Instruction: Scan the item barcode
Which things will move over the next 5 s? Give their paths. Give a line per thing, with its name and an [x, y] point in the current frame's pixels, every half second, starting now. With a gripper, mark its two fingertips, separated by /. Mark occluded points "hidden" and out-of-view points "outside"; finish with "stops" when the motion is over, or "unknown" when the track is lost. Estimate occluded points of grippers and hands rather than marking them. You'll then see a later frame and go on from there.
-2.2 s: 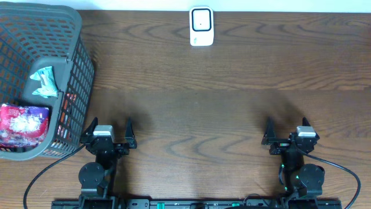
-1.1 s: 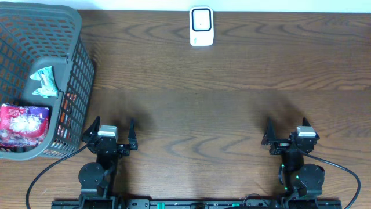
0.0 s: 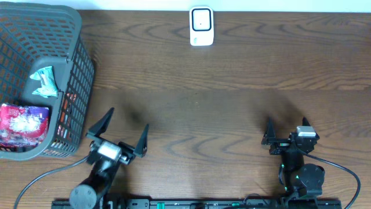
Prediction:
red and purple soft pack: [23, 125] [23, 125] hidden [23, 125] [23, 125] [23, 125] [20, 121] [29, 90] [53, 30] [153, 51] [201, 82]
robot's left gripper: [114, 108]/[147, 124] [68, 54]/[115, 64] outside/[37, 22] outside/[14, 75] [18, 120]/[32, 96] [25, 126]/[38, 105] [34, 121]/[35, 120] outside [75, 29]/[77, 28] [192, 59]/[193, 59] [198, 76]/[206, 77]

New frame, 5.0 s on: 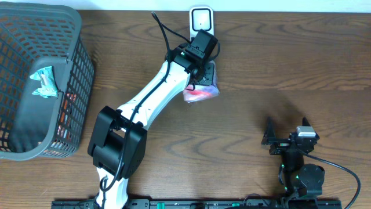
red and purple soft pack: [201, 82] [207, 82] [207, 82] [207, 82] [207, 82] [207, 82] [207, 82] [207, 82] [207, 82] [207, 82] [215, 83]
teal wrapped packet: [45, 82] [45, 82] [45, 82] [45, 82] [45, 82] [47, 83] [63, 64] [83, 39] [111, 28] [175, 71] [190, 79]
robot's left gripper: [198, 76]/[206, 77] [187, 49]/[206, 53] [6, 45]/[41, 23] outside/[21, 47] [25, 90]/[47, 74] [46, 91]/[57, 83] [45, 78]/[47, 76] [12, 32]/[15, 29] [131, 30]/[135, 29] [178, 75]/[181, 75] [191, 84]/[194, 84]

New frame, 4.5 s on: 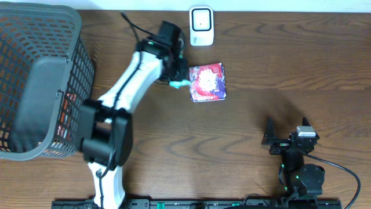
red and purple soft pack: [207, 82] [216, 83] stops
teal wrapped packet: [180, 74] [190, 80] stops
long red-orange snack bar: [65, 114] [65, 114] [65, 114] [65, 114] [65, 114] [65, 114] [63, 115] [69, 110] [106, 87] [144, 64] [165, 57]
robot's left gripper: [179, 77]/[182, 77] [192, 84]/[195, 85] [173, 63]/[198, 68] [52, 21]/[90, 14] outside/[18, 62] [33, 114]/[60, 101] [44, 120]/[67, 108] [61, 119]/[63, 118] [3, 44]/[4, 43] [134, 32]/[135, 32] [172, 65]/[173, 65]

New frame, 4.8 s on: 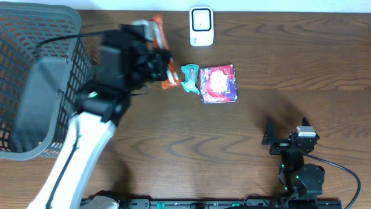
long red-orange snack bar: [163, 51] [167, 63] [171, 75] [173, 85] stops
small orange packet: [51, 142] hidden hidden hidden [51, 142] [51, 142] hidden hidden hidden [56, 19] [85, 34]
robot's left gripper: [169, 54]/[170, 54] [171, 76]/[172, 76] [171, 81]/[183, 82] [58, 27]/[82, 18] outside/[7, 85] [35, 139]/[43, 117] [47, 148]/[54, 128] [49, 144]/[50, 142] [32, 116]/[32, 115] outside [130, 28]/[131, 28]

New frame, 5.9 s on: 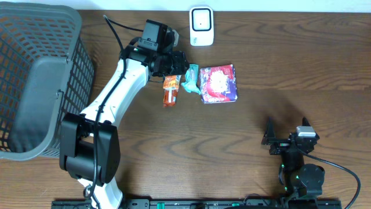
robot's left gripper: [175, 67]/[188, 65] [99, 10]/[117, 5] outside outside/[4, 48] outside/[16, 33] [118, 60]/[139, 57] [120, 92]/[152, 88] [119, 102]/[150, 98] stops
robot's right gripper: [270, 118]/[302, 118] [270, 118]/[302, 118] [270, 118]/[302, 118] [270, 118]/[302, 118] [270, 118]/[302, 118] [270, 118]/[302, 118] [270, 118]/[302, 118] [267, 116]/[298, 114] [261, 127]/[286, 109] [255, 91]/[284, 84] [230, 76]/[249, 74]

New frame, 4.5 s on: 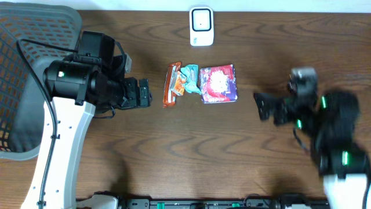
red and purple soft pack: [218, 84] [218, 84] [218, 84] [222, 84] [241, 85] [244, 86] [224, 88] [224, 88] [224, 88] [238, 81] [256, 82]
robot's right gripper: [255, 91]/[284, 84] [230, 76]/[249, 74] [226, 88]/[244, 91] [231, 89]/[231, 89] [265, 75]/[265, 75] [238, 83]/[240, 82] [219, 65]/[239, 62] [238, 73]/[257, 74] [228, 90]/[241, 91] [242, 87]/[242, 87] [271, 75]/[272, 75]

